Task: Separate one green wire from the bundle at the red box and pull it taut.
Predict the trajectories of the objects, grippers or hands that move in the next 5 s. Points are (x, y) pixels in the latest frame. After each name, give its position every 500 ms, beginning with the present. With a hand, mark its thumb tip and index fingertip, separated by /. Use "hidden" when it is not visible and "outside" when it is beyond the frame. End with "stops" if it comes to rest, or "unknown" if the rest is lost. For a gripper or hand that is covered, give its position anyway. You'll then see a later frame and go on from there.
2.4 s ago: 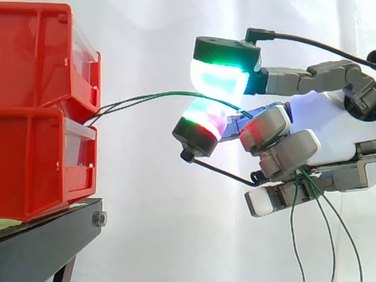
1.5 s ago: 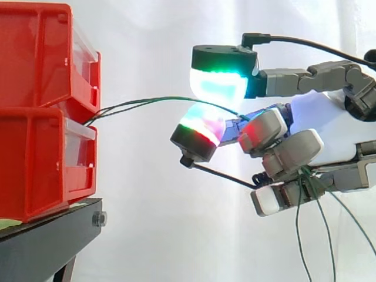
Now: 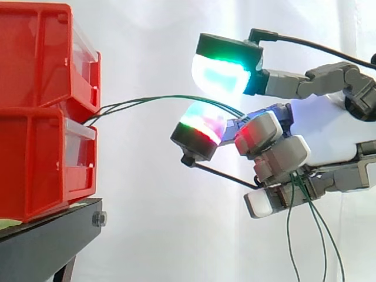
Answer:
five-fingered robot hand: (214, 94)/(210, 105) (216, 99)/(211, 106) (216, 101)/(212, 106) (214, 98)/(211, 105) (216, 96)/(213, 107) (214, 102)/(214, 109) (217, 100)/(213, 107) (214, 99)/(214, 105) (214, 98)/(215, 104) (216, 98)/(216, 104) (217, 100)/(215, 105)

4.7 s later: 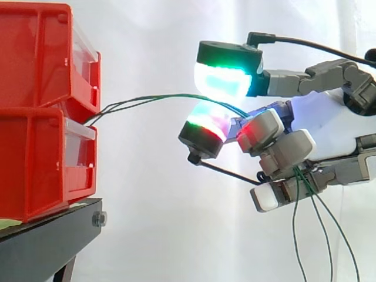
five-fingered robot hand: (217, 99)/(216, 105) (218, 100)/(215, 105) (217, 101)/(214, 106) (217, 102)/(214, 105) (218, 99)/(213, 103) (214, 89)/(213, 102) (214, 96)/(214, 103) (215, 95)/(215, 103) (216, 92)/(216, 106) (216, 101)/(216, 106) (216, 98)/(216, 103)

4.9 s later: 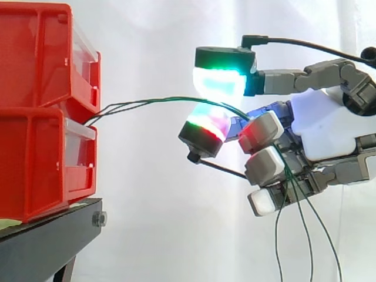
green wire: (240, 110) (245, 98) (246, 100) (245, 100) (245, 100) (245, 100) (245, 99) (249, 100) (250, 100) (252, 103) (250, 98)
green wire: (236, 111) (240, 98) (241, 100) (241, 101) (240, 100) (240, 100) (237, 102) (175, 161) (150, 182) stops
green wire: (230, 108) (233, 95) (234, 98) (234, 98) (233, 97) (233, 97) (228, 107) (145, 181) (122, 199) (116, 200) (116, 200)
five-fingered robot hand: (216, 100)/(216, 106) (218, 87)/(219, 93) (219, 91)/(220, 97) (219, 89)/(220, 98) (220, 88)/(220, 97) (220, 91)/(221, 97) (220, 91)/(220, 96) (219, 86)/(219, 91) (219, 85)/(219, 90) (221, 88)/(221, 93) (222, 79)/(217, 84)

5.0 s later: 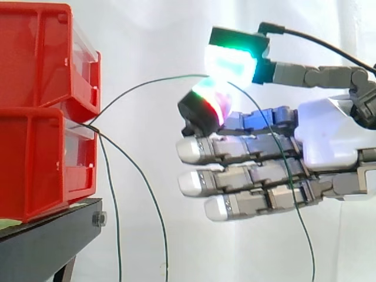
green wire: (250, 98) (250, 89) stops
five-fingered robot hand: (222, 79)/(217, 84) (221, 67)/(215, 72) stops

